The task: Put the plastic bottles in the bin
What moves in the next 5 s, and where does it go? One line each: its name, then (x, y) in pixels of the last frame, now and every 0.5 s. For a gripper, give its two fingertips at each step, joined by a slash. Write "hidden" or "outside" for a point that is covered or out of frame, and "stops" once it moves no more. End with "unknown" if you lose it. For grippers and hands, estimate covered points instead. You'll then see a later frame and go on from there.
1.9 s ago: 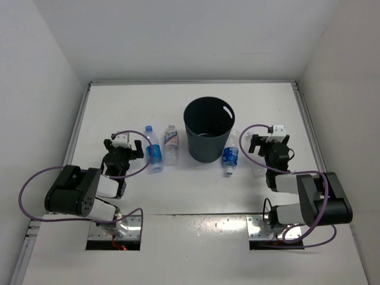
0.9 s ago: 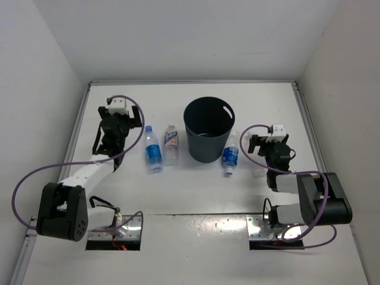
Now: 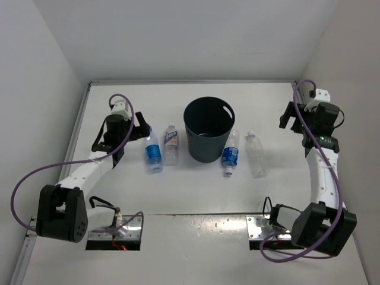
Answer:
blue-capped bottle with blue label: (153, 150) (154, 150) (154, 138) (153, 80) (189, 80) (206, 109) (207, 133) (208, 136) stops
clear unlabeled bottle: (256, 155) (256, 155) (256, 155) (256, 155) (256, 155) (256, 155) (256, 155) (256, 155) (256, 155) (261, 153) (277, 135)
robot's left gripper: (130, 129)/(149, 126) (146, 149)/(163, 146) (147, 137)/(159, 134) (137, 75)/(149, 71) (188, 76)/(201, 77) (200, 92)/(220, 96) (179, 88)/(203, 90) (124, 131)/(144, 126) (116, 154)/(136, 148) (117, 155)/(137, 150) (121, 156)/(140, 151)
robot's right gripper: (281, 117)/(303, 121) (275, 136)/(297, 138) (274, 141)/(296, 144) (272, 145)/(294, 148) (270, 147)/(291, 150) (269, 149)/(290, 152) (268, 152)/(289, 154) (264, 149)/(281, 150) (254, 152)/(271, 153) (253, 154)/(265, 154) (269, 135)/(279, 136)

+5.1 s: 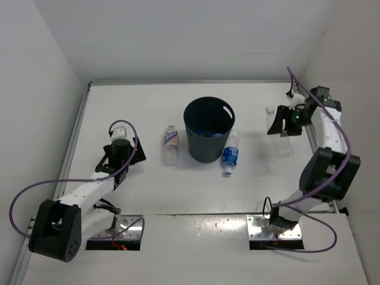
clear unlabeled bottle: (278, 132) (265, 88) (231, 85) (205, 104) (204, 115) (206, 114) (209, 114) (211, 113) (209, 114) (207, 114) (203, 119)
robot's left gripper: (121, 156)/(140, 151) (122, 157)/(141, 152) (123, 156)/(142, 151) (123, 156)/(142, 151) (123, 156)/(142, 152) (124, 157)/(143, 152) (125, 156)/(144, 153) (125, 156)/(145, 153) (125, 156)/(144, 153) (125, 156)/(144, 153) (127, 145)/(146, 140)
robot's right gripper: (269, 134)/(279, 135) (263, 92)/(275, 91) (219, 83)/(228, 80) (225, 80)/(242, 76) (259, 89)/(276, 86) (228, 108)/(239, 99) (213, 109)/(222, 104) (208, 108)/(218, 105) (204, 109)/(211, 108) (207, 93)/(217, 91) (216, 99)/(227, 89)

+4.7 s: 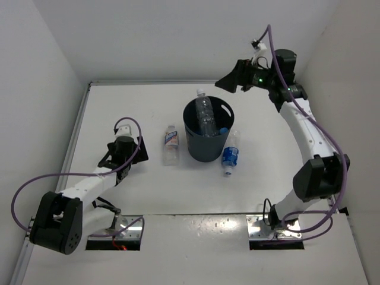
clear unlabeled bottle: (205, 115) (201, 122) (196, 129) stops
bottle with orange, blue and white label: (171, 145) (171, 145) (171, 145) (170, 144) (171, 126) (174, 87) (196, 82) (211, 104) (210, 118) stops
robot's left gripper: (124, 155)/(144, 152) (137, 133)/(156, 129) (162, 139)/(178, 138) (165, 143)/(181, 141) (157, 120)/(170, 118) (150, 71)/(164, 67) (198, 81)/(213, 82) (203, 100)/(219, 102) (192, 100)/(214, 102) (133, 113)/(153, 106) (126, 145)/(145, 140)
robot's right gripper: (216, 83)/(228, 80) (221, 110)/(232, 98) (250, 112)/(266, 105) (259, 122)/(276, 120) (260, 125)/(276, 125) (259, 126)/(275, 127) (259, 127)/(276, 128) (260, 129)/(276, 130) (261, 130)/(278, 131) (243, 152)/(257, 158) (237, 145)/(250, 153)

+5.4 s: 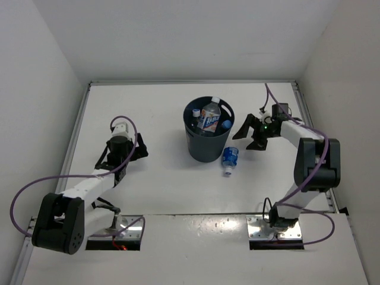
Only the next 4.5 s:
white-capped bottle with blue label: (230, 153) (231, 152) (239, 151) (263, 124) (267, 77) (219, 99) (218, 116) (220, 118) stops
robot's left gripper: (126, 150)/(145, 146) (126, 151)/(144, 146) (126, 151)/(144, 146) (126, 151)/(144, 146) (129, 152)/(146, 147) (131, 153)/(148, 147) (131, 153)/(148, 148) (131, 153)/(148, 148) (133, 156)/(151, 152) (131, 141)/(148, 137)
robot's right gripper: (233, 138)/(246, 148) (225, 139)/(237, 147) (238, 138)/(245, 143) (265, 112)/(272, 118) (277, 59)/(288, 64) (211, 81)/(222, 78) (202, 102)/(219, 95) (227, 66)/(246, 61) (267, 107)/(289, 106) (270, 151)/(291, 150)

